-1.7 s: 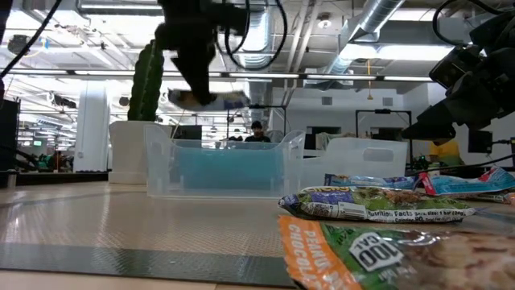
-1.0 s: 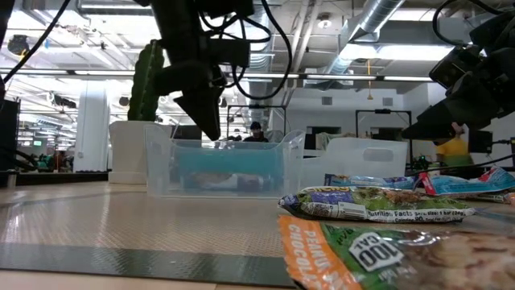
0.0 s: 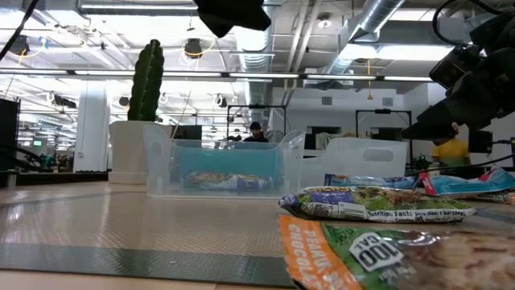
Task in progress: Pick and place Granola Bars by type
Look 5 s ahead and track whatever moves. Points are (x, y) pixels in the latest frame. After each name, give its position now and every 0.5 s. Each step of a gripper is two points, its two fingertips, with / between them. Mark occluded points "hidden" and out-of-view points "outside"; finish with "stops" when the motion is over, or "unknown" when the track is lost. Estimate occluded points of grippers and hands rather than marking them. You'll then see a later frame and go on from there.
purple and green granola bar: (376, 205) (376, 205) (376, 205) (376, 205) (376, 205) (376, 205) (375, 204) (367, 173) (345, 101) (272, 32) (232, 34)
robot's left gripper: (271, 23)/(264, 6) (282, 21)/(277, 4) (343, 73)/(346, 64) (368, 169)/(373, 169) (355, 184)/(360, 187) (352, 191)/(361, 196) (355, 216)/(361, 224) (356, 218)/(358, 221) (347, 129)/(350, 127) (249, 26)/(248, 20) (228, 28)/(227, 24)

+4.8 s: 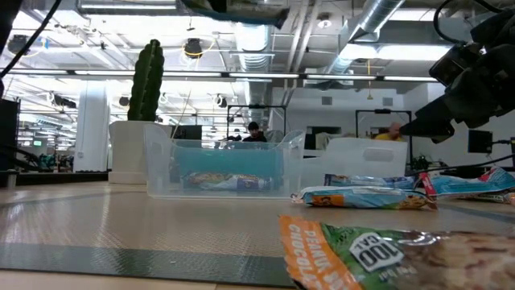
purple and green granola bar: (235, 10) (228, 69) (222, 128) (220, 163) (220, 177) (219, 181) stops
robot's left gripper: (224, 19)/(223, 14) (228, 65)/(228, 63) (219, 139)/(219, 139) (215, 156)/(214, 157) (218, 148)/(216, 149) (224, 77)/(224, 69) (272, 57)/(275, 47) (337, 80)/(343, 75) (341, 144)/(344, 145) (345, 174)/(349, 177) (358, 201)/(364, 209)

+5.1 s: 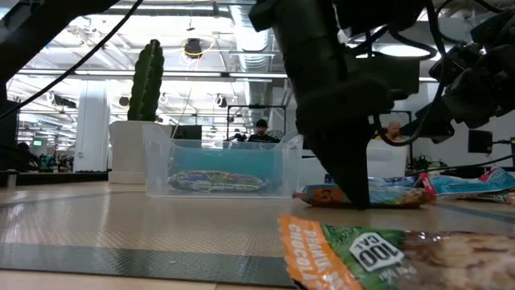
blue and orange granola bar: (365, 196) (345, 147) (326, 97) (307, 48) (250, 12) (281, 25) (312, 33) (321, 40) (337, 58) (338, 97) (338, 130)
robot's left gripper: (357, 201)/(362, 209) (354, 202)/(356, 206) (357, 166)/(359, 167) (302, 53)/(302, 49) (248, 18)/(248, 15) (256, 28)/(256, 27) (315, 37)/(318, 35) (316, 40)/(319, 38) (340, 68)/(343, 66) (338, 120)/(341, 117) (339, 121)/(343, 118)

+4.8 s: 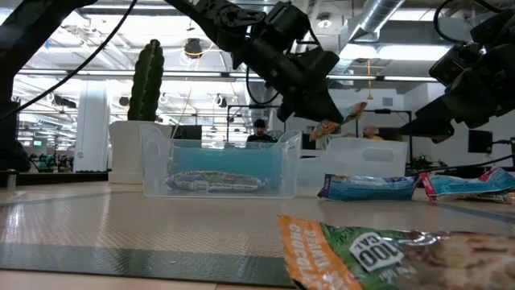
blue and orange granola bar: (338, 121) (338, 144) (338, 168) (338, 182) stops
robot's left gripper: (339, 121)/(342, 119) (338, 121)/(346, 117) (346, 117)/(352, 113) (345, 124)/(342, 120) (345, 72)/(319, 51) outside (344, 32)/outside (503, 53)/outside (493, 215)/outside outside (510, 256)/outside

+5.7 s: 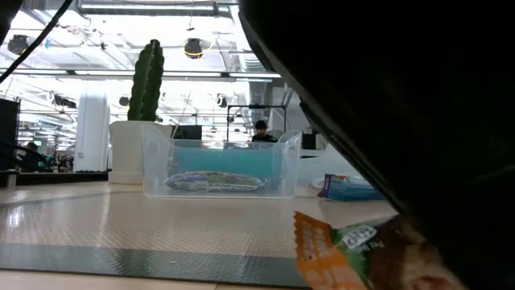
peanut chocolate granola bar with orange end: (420, 259) (426, 141) (404, 85) (381, 28) (353, 40) (331, 70) (337, 95) (351, 118) hidden hidden hidden
robot's left gripper: outside outside (355, 13)/(355, 5) (355, 22)/(356, 17) (359, 34)/(361, 31) (322, 75)/(323, 73) (339, 77)/(340, 76) (346, 118)/(347, 117) (338, 127)/(343, 125) (314, 96)/(316, 89) (308, 88)/(309, 81)

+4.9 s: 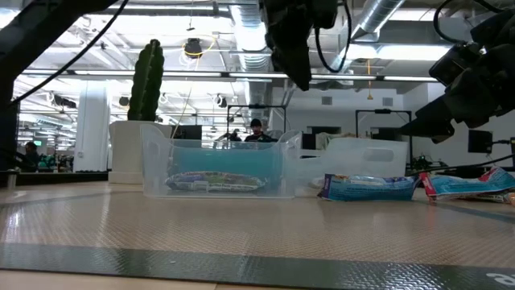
robot's left gripper: (307, 89)/(308, 82) (290, 64)/(290, 55) (249, 19)/(247, 7) outside (173, 11)/outside (154, 55)/(144, 42) (151, 62)/(140, 50) (141, 51)/(128, 39) (135, 67)/(125, 57) (134, 74)/(124, 64) (134, 74)/(124, 65)

